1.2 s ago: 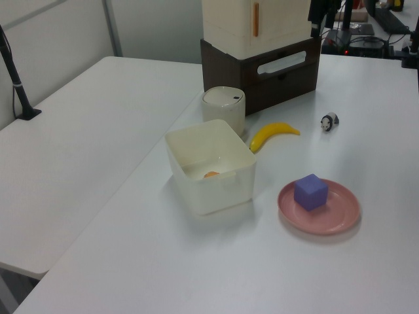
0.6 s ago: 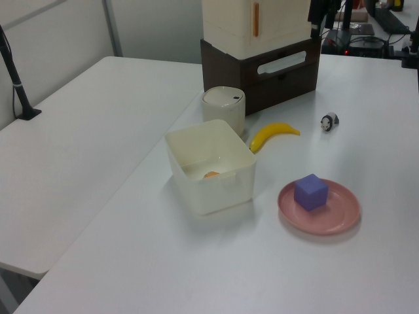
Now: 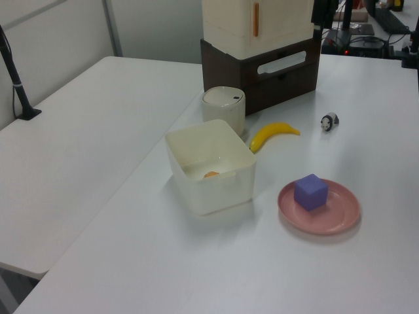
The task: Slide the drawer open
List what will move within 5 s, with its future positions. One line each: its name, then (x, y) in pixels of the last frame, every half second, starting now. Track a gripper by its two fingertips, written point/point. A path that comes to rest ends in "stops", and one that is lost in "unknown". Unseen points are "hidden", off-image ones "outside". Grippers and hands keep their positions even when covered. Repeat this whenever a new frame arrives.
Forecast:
gripper: (327, 28)/(317, 37) (338, 32)/(340, 40) (339, 28)/(351, 37) (342, 27)/(360, 36) (319, 46)/(338, 58) (294, 53)/(312, 67) (292, 52)/(305, 69) (292, 51)/(310, 65) (289, 53)/(309, 66) (288, 60)/(307, 73) (287, 64)/(306, 76)

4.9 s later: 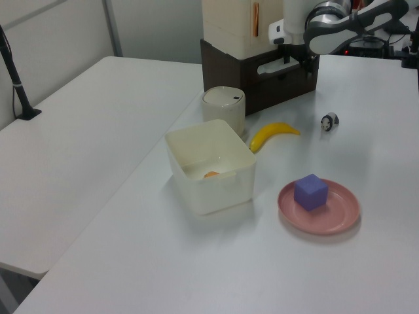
dark brown drawer with white handle: (278, 61) (279, 61) (281, 63) (285, 65) (287, 66) (291, 69) stops
gripper: (287, 63)/(307, 76) (283, 67)/(303, 79) (285, 70)/(305, 82) (285, 76)/(305, 88) (287, 78)/(307, 90) (292, 79)/(313, 90) (292, 76)/(311, 87) (296, 56)/(308, 70) (312, 40)/(299, 54) (327, 19)/(311, 27) (327, 20)/(309, 27)

